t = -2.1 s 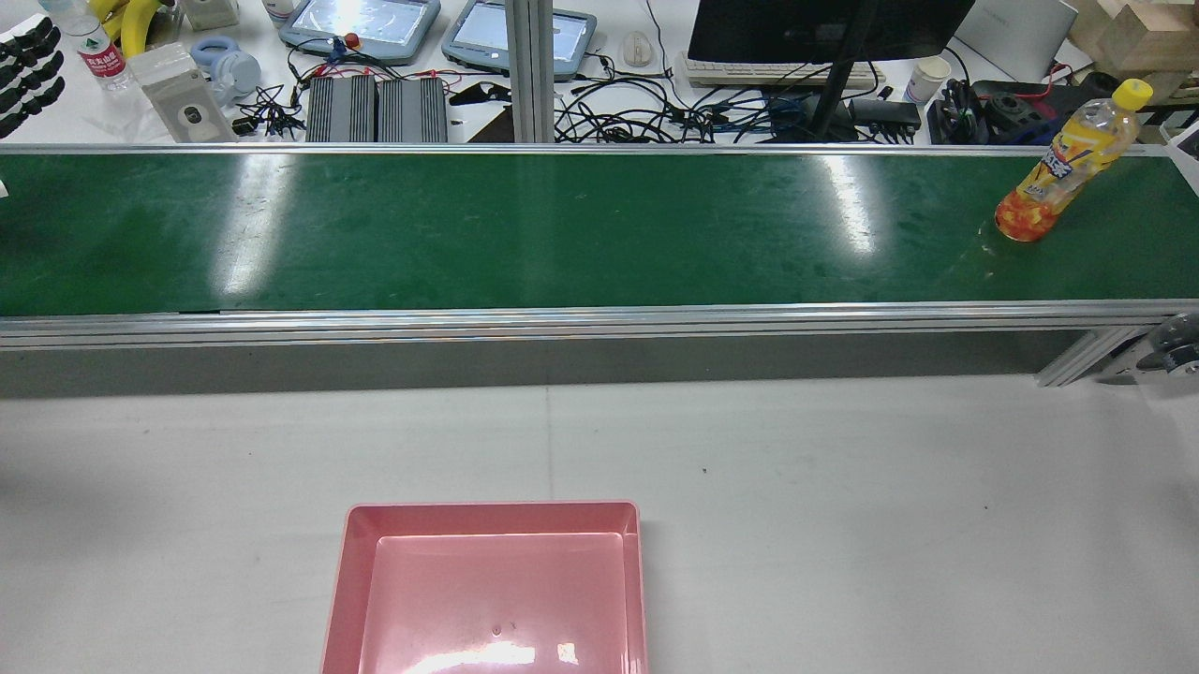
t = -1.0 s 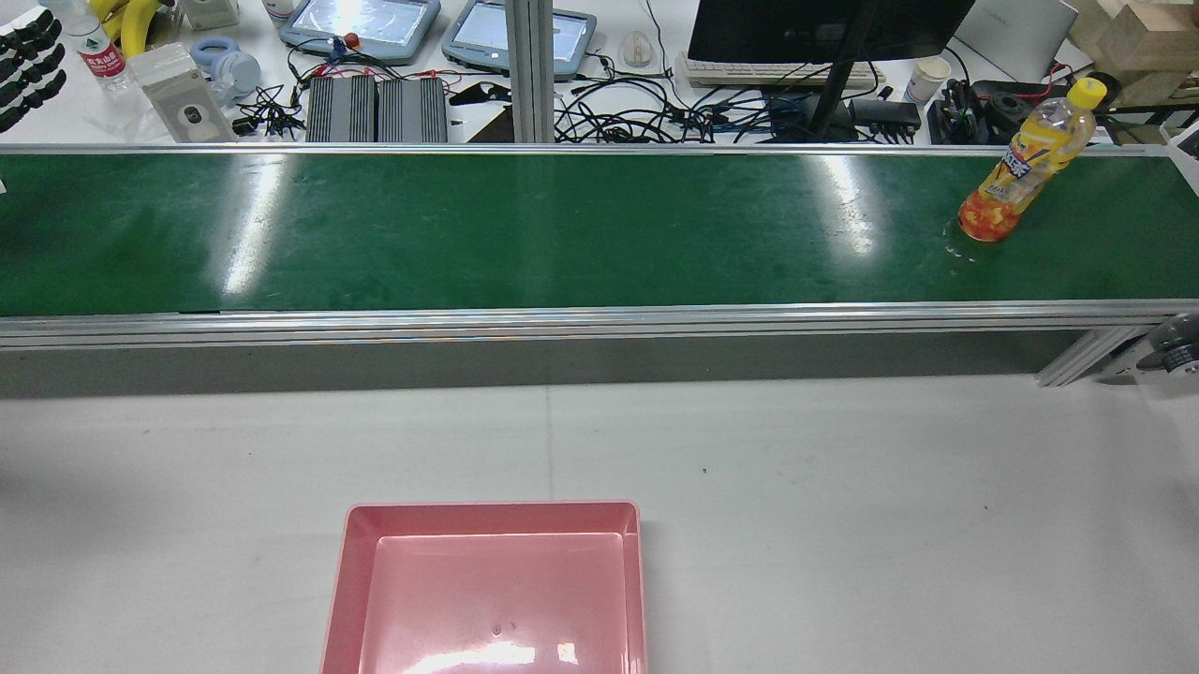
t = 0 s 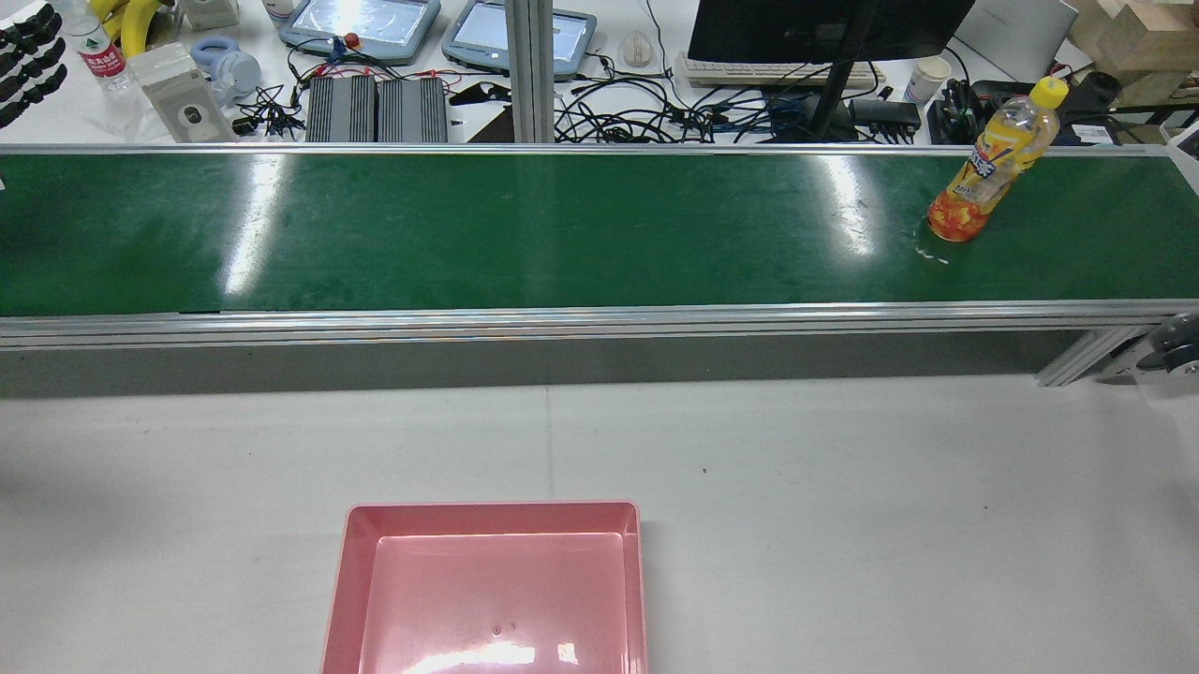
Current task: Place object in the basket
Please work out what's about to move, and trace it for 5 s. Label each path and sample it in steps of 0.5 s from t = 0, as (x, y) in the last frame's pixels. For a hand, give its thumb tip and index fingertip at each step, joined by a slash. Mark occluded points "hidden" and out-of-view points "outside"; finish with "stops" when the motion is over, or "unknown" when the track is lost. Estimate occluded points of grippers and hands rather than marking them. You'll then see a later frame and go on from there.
yellow-capped drink bottle: (999, 161) (985, 161) (968, 161) (949, 161) (929, 161) (912, 161) (891, 161) (864, 161) (849, 160) (829, 159) (817, 159)

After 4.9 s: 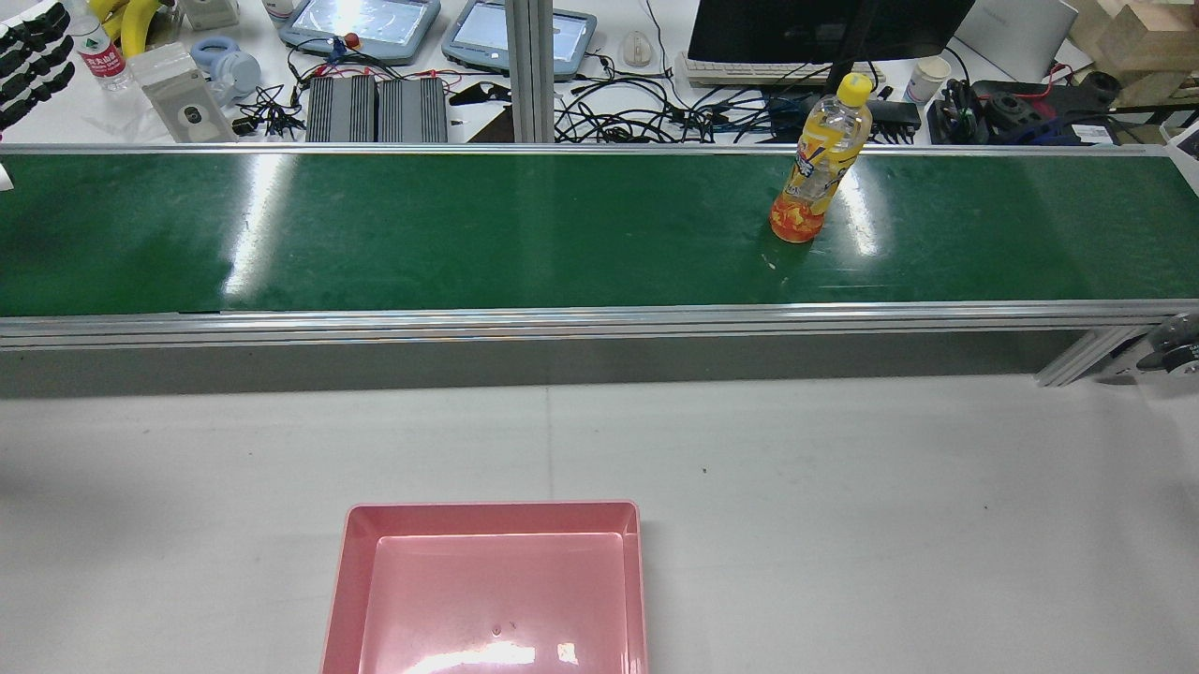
yellow-capped drink bottle: (821, 159) (788, 159) (773, 159) (759, 159) (731, 159) (713, 159) (695, 159) (680, 159) (651, 159) (629, 159) (610, 159)
five-fingered robot hand: (11, 187)/(62, 6) (11, 187)/(62, 6) (11, 186)/(62, 5) (11, 186)/(62, 4) (4, 190)/(58, 10) (19, 199)/(78, 31) (31, 208)/(89, 47) (23, 205)/(79, 44) (3, 196)/(55, 29) stops

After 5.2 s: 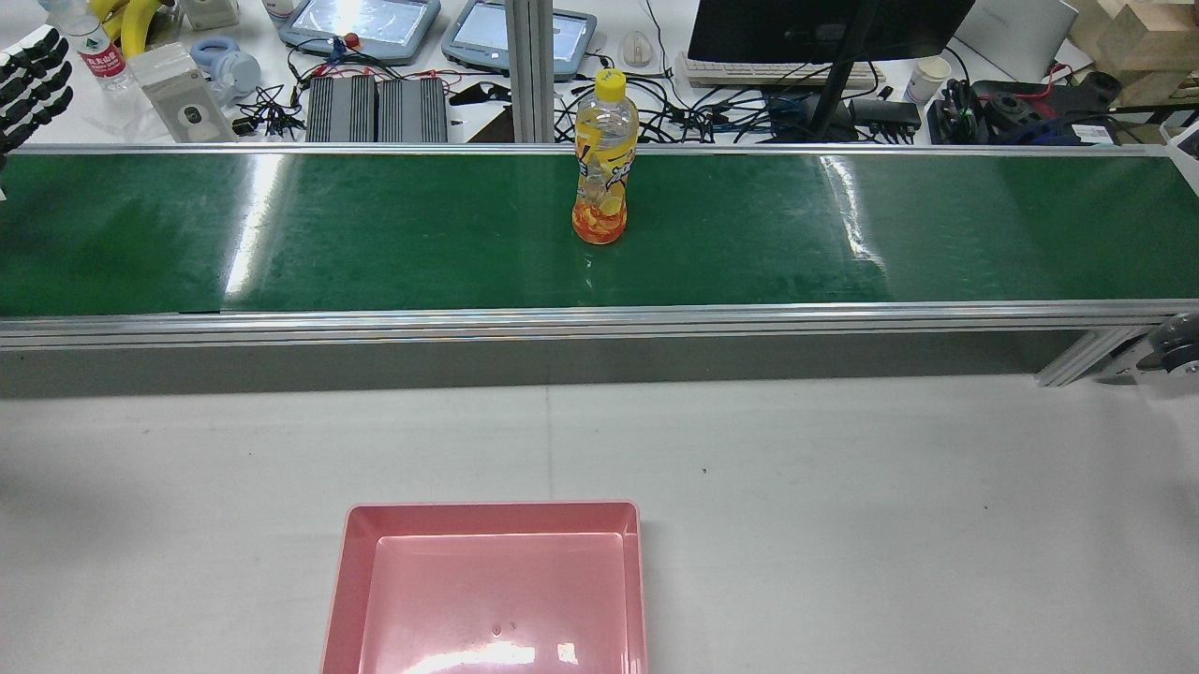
yellow-capped drink bottle: (603, 159) (581, 159) (559, 159) (538, 159) (518, 159) (501, 159) (484, 159) (457, 159) (438, 159) (421, 159) (389, 159)
five-fingered robot hand: (4, 198)/(58, 32) (7, 193)/(57, 26) (13, 187)/(59, 21) (65, 186)/(106, 23) (117, 184)/(153, 25) (158, 186)/(190, 29) (193, 188)/(222, 29) (257, 204)/(281, 47) (289, 210)/(314, 52) (301, 211)/(334, 47) (348, 205)/(379, 47)

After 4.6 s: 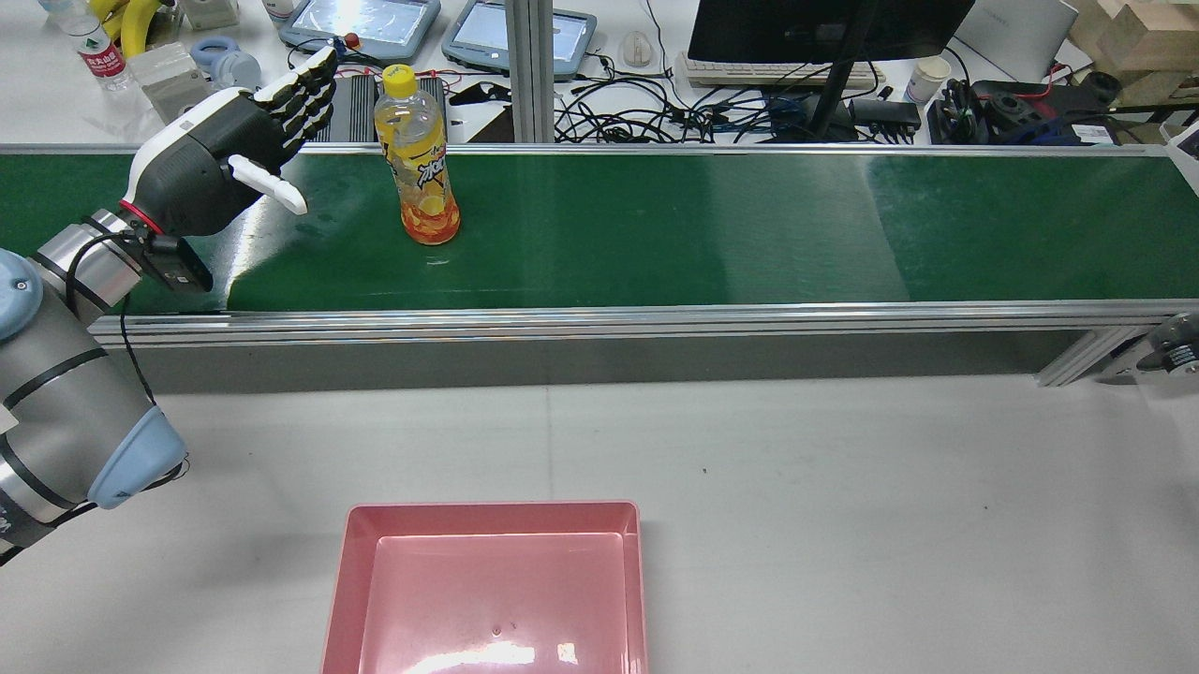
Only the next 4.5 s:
yellow-capped drink bottle: (418, 159) (384, 159) (375, 160) (384, 171) (392, 182) (413, 248) (438, 328) (450, 377) (455, 420) (428, 530)
five-fingered robot hand: (303, 212)/(337, 47) (357, 204)/(387, 48) (392, 212)/(428, 70) (404, 211)/(433, 108) (416, 210)/(438, 146) (433, 280)/(465, 225) (452, 368)/(497, 307) (461, 422)/(511, 359) (490, 471)/(525, 391) (419, 595)/(573, 415)

